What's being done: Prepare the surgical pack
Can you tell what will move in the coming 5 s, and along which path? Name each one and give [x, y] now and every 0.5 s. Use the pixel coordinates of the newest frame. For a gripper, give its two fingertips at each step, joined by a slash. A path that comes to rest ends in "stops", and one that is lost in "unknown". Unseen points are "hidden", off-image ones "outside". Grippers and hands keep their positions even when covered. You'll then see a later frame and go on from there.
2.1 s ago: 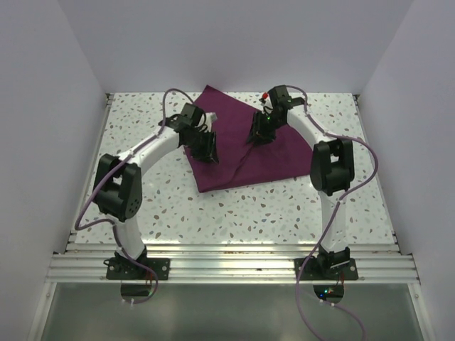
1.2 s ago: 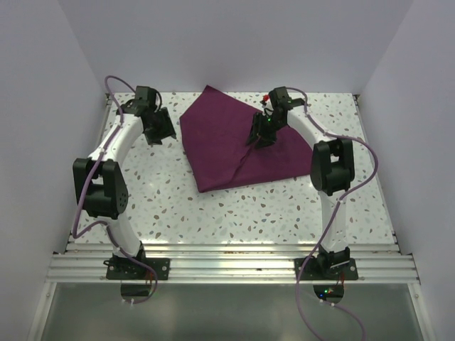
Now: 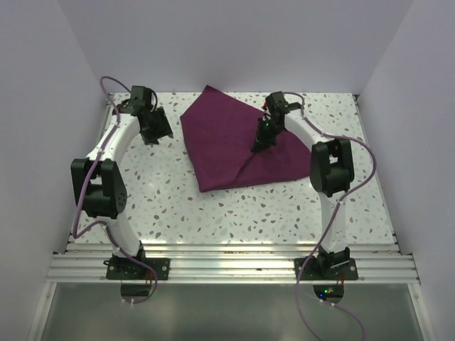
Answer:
purple surgical wrap cloth: [245, 144] [247, 146] [247, 146] [247, 146] [247, 146] [247, 146] [247, 146] [245, 145] [237, 144] [228, 143] [226, 143]
robot's left gripper: [159, 142]/[172, 137] [161, 142]/[174, 136] [190, 142]/[201, 140] [230, 150]/[237, 150] [234, 150]/[242, 151] [233, 152]/[241, 152] [233, 153]/[240, 153] [231, 155]/[238, 155] [230, 159]/[238, 160] [226, 162]/[234, 163] [196, 154]/[205, 153]
robot's right gripper: [253, 151]/[253, 151] [257, 152]/[258, 152] [267, 142]/[279, 147] [317, 141]/[333, 150] [318, 142]/[331, 148] [322, 140]/[328, 143] [320, 140]/[327, 144] [318, 145]/[318, 145] [273, 116]/[273, 116] [235, 119]/[236, 119] [220, 122]/[221, 122]

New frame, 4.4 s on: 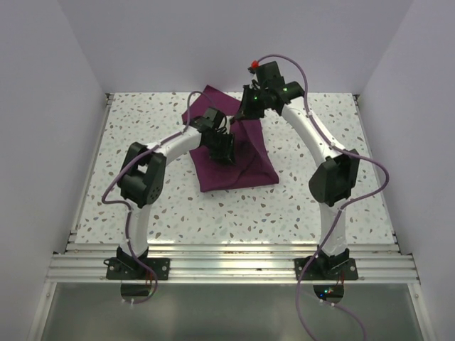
robot's left gripper: [227, 162]/[234, 163] [203, 155]/[211, 154] [184, 166]/[193, 164] [183, 171]/[192, 169] [176, 180]/[186, 177] [172, 173]/[182, 170] [190, 153]/[194, 152] [199, 128]/[199, 128] [196, 132]/[196, 132] [198, 129]/[198, 129] [193, 128]/[194, 127]
robot's right gripper: [237, 118]/[237, 118] [224, 121]/[224, 121] [203, 140]/[203, 140] [198, 145]/[198, 145] [194, 153]/[194, 153] [185, 155]/[198, 157] [239, 131]/[243, 133] [241, 121]/[241, 121] [235, 128]/[235, 128] [233, 127]/[233, 127] [232, 108]/[232, 108]

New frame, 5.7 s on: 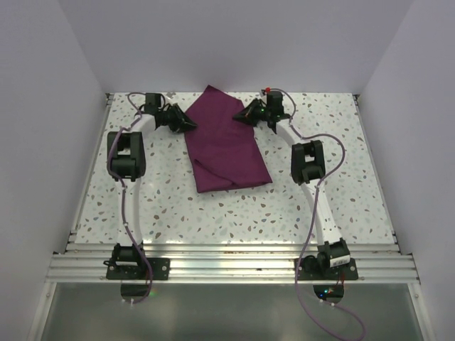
robot's left gripper: [194, 128]/[196, 125] [190, 124]/[192, 120] [185, 126]/[189, 122] [172, 130]/[176, 128] [190, 167]/[192, 166] [192, 177]/[195, 176] [179, 174]/[187, 172] [180, 161]/[194, 156] [189, 160]/[197, 157] [193, 161]/[198, 160] [189, 160]/[196, 158]
robot's right gripper: [234, 118]/[234, 118] [238, 112]/[238, 112] [240, 115]/[240, 115] [271, 103]/[272, 104] [266, 149]/[266, 149] [255, 164]/[255, 164] [256, 165]/[257, 166] [260, 158]/[264, 159] stops

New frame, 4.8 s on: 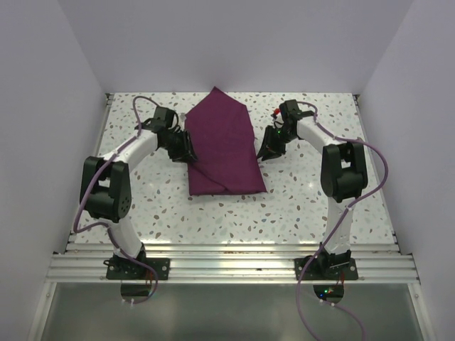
robot's left gripper: [190, 161]/[197, 159] [190, 161]/[197, 159] [190, 163]/[196, 161] [194, 162]/[194, 162] [193, 138]/[193, 138] [182, 164]/[182, 164] [174, 163]/[183, 161] [165, 132]/[181, 127] [169, 124]/[185, 117] [176, 117]/[189, 109] [183, 115]/[191, 110]
robot's right gripper: [258, 158]/[262, 159] [258, 158]/[262, 159] [257, 158]/[261, 159] [257, 158]/[260, 160] [256, 159]/[260, 161] [254, 146]/[257, 148] [236, 127]/[239, 129] [229, 113]/[237, 119] [245, 103]/[254, 110] [239, 109]/[245, 114] [234, 110]/[240, 115]

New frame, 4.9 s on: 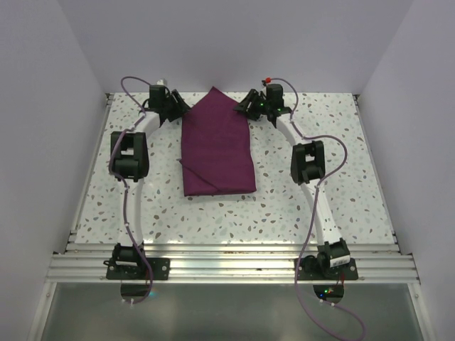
purple surgical wrap cloth: [217, 146] [217, 146] [217, 146] [217, 150] [218, 156] [219, 162] [219, 170] [219, 176] [218, 179] [221, 181] [223, 182]
robot's left gripper: [182, 115]/[190, 110] [184, 116]/[190, 112] [190, 116]/[190, 116] [188, 115]/[188, 115] [186, 125]/[186, 125] [186, 139]/[186, 139] [184, 156]/[184, 156] [182, 166]/[182, 166] [177, 170]/[182, 168] [168, 171]/[175, 169] [169, 176]/[177, 174]
robot's right gripper: [234, 110]/[240, 115] [234, 110]/[240, 114] [236, 115]/[236, 115] [235, 111]/[235, 111] [238, 122]/[238, 122] [242, 130]/[242, 130] [246, 144]/[246, 144] [245, 166]/[245, 166] [245, 181]/[254, 185] [245, 164]/[259, 167] [235, 151]/[249, 156]

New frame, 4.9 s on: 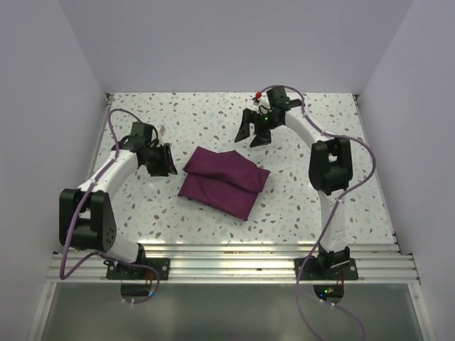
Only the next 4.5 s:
robot's left gripper: [169, 174]/[176, 173] [169, 175]/[177, 174] [170, 175]/[178, 174] [163, 176]/[170, 173] [159, 172]/[167, 169] [163, 170]/[171, 167] [177, 182]/[183, 179] [183, 191]/[188, 189] [147, 186]/[157, 178] [182, 164]/[197, 166]
robot's right gripper: [236, 141]/[250, 146] [230, 154]/[240, 160] [231, 156]/[231, 156] [215, 171]/[215, 171] [219, 220]/[220, 220] [221, 209]/[227, 209] [274, 178]/[277, 179] [258, 182]/[262, 183] [237, 146]/[241, 149] [258, 141]/[268, 149]

